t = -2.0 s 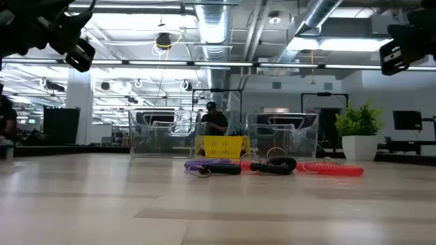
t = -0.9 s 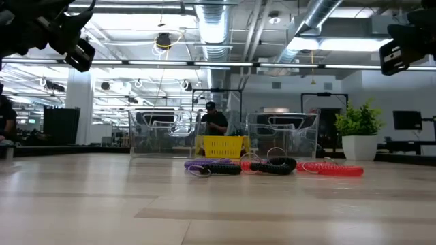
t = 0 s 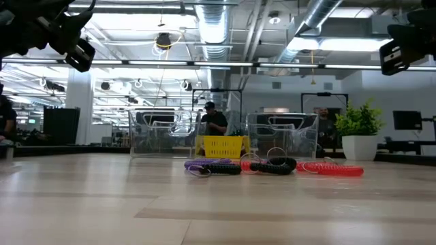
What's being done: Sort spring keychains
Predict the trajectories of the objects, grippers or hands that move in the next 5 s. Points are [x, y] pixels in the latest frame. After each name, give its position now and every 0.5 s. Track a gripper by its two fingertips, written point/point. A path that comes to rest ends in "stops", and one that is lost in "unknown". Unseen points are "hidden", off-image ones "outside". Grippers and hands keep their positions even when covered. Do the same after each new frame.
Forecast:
robot's left gripper: [89, 14]/[76, 1] [89, 14]/[76, 1] [89, 11]/outside outside [90, 42]/[76, 31] [151, 45]/[147, 37] [182, 34]/[177, 25] [196, 36]/[190, 26] [185, 47]/[178, 37] [190, 51]/[184, 42] [187, 47]/[180, 37]
robot's right gripper: [409, 19]/[391, 29] [409, 19]/[391, 29] [409, 19]/[391, 29] [409, 18]/[392, 30] [368, 14]/[361, 22] [369, 48]/[360, 52] [356, 76]/[347, 81] [310, 126]/[306, 127] [269, 143]/[270, 142] [281, 153]/[280, 151] [283, 155]/[281, 152]

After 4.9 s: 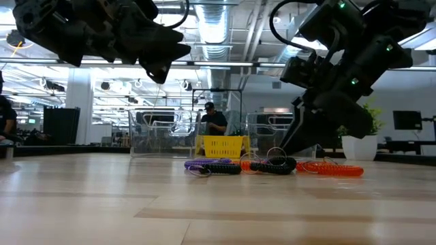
purple spring keychain: [279, 162] [279, 162] [279, 162] [278, 162] [277, 161] [276, 158] [275, 144] [272, 125] [263, 88] [269, 97] [274, 122]
robot's left gripper: [188, 48]/[182, 39] [187, 47]/[180, 37] [187, 47]/[180, 37] [187, 47]/[180, 37] [187, 47]/[181, 37] [187, 47]/[180, 37] [187, 47]/[181, 37] [187, 47]/[181, 38] [185, 62]/[179, 52] stops
robot's right gripper: [283, 154]/[281, 151] [286, 160]/[283, 156] [285, 161]/[283, 157] [283, 161]/[279, 157] [272, 178]/[269, 175] [276, 174]/[275, 173] [273, 147]/[272, 146] [269, 124]/[269, 124] [251, 75]/[251, 75] [266, 98]/[266, 97] [273, 130]/[273, 131]

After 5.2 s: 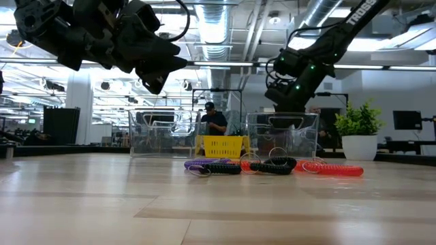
purple spring keychain: [274, 128] [272, 129] [272, 135] [272, 136] [272, 143] [270, 154] stops
robot's left gripper: [185, 62]/[179, 53] [185, 62]/[179, 53] [185, 62]/[179, 53] [185, 62]/[179, 53] [185, 62]/[179, 53] [185, 64]/[179, 55] [184, 79]/[180, 71] [181, 84]/[177, 78] [190, 117]/[186, 117] [201, 135]/[196, 137] [200, 158]/[194, 162]
robot's right gripper: [271, 134]/[272, 135] [266, 131]/[268, 132] [266, 131]/[268, 132] [266, 131]/[268, 132] [267, 132]/[269, 133] [265, 130]/[269, 132] [263, 94]/[266, 97] [275, 59]/[277, 63] [281, 62]/[282, 65] [289, 56]/[287, 60] [290, 56]/[288, 60]

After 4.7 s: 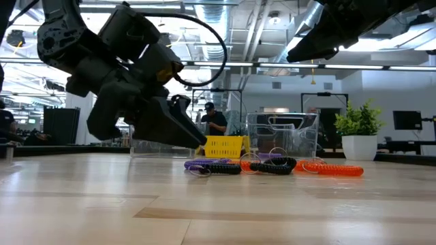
purple spring keychain: [204, 165] [203, 162] [203, 161] [204, 163] [204, 159] [205, 144] [210, 114] [214, 84] [215, 71] stops
robot's left gripper: [206, 143]/[200, 146] [197, 162]/[191, 165] [192, 170]/[187, 173] [188, 173]/[187, 173] [193, 168]/[192, 168] [201, 124]/[200, 124] [203, 63]/[201, 62] [210, 63]/[209, 62] [210, 63]/[209, 62] [210, 63]/[209, 62] [213, 64]/[212, 63]
robot's right gripper: [289, 56]/[288, 60] [290, 56]/[288, 60] [290, 56]/[288, 60] [290, 56]/[288, 60] [290, 56]/[288, 60] [289, 55]/[288, 59] [263, 43]/[261, 48] [239, 44]/[236, 49] [226, 67]/[222, 70] [221, 69]/[220, 70] [221, 68]/[220, 69]

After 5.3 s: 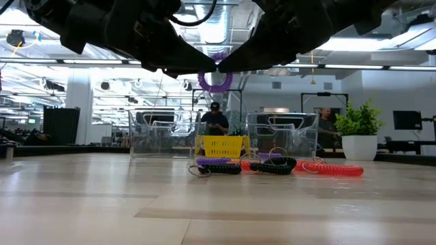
purple spring keychain: [215, 72] [216, 74] [245, 68] [266, 79] [271, 104] [270, 133] [273, 143] [272, 152] stops
robot's left gripper: [215, 67]/[213, 65] [215, 66]/[211, 61] [214, 71]/[209, 65] [214, 72]/[208, 66] [214, 73]/[209, 67] [214, 78]/[210, 72] [214, 78]/[210, 72] [211, 84]/[207, 78] [202, 124]/[198, 125] [202, 153]/[200, 158] [205, 151]/[203, 156]
robot's right gripper: [221, 69]/[221, 69] [221, 70]/[221, 71] [252, 63]/[251, 63] [272, 72]/[273, 71] [276, 105]/[277, 105] [273, 129]/[274, 129] [271, 131]/[274, 131] [270, 128]/[274, 128] [265, 78]/[267, 81] [267, 38]/[269, 42] [268, 36]/[269, 39]

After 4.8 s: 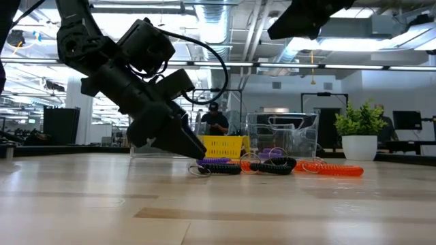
purple spring keychain: [213, 161] [213, 161] [214, 161] [216, 161] [215, 161] [214, 161] [214, 161] [213, 152] [212, 122] [213, 110] [213, 110]
robot's left gripper: [205, 150]/[203, 156] [205, 151]/[203, 156] [208, 158]/[206, 164] [213, 162]/[212, 167] [211, 167]/[210, 169] [211, 166]/[210, 167] [211, 166]/[211, 166] [211, 162]/[211, 162] [214, 115]/[213, 115] [214, 103]/[213, 103] [214, 103]/[213, 103]
robot's right gripper: [269, 35]/[270, 38] [267, 37]/[268, 40] [267, 37]/[268, 40] [270, 30]/[270, 34] [271, 28]/[271, 32] [269, 32]/[269, 36] [247, 58]/[248, 61] stops

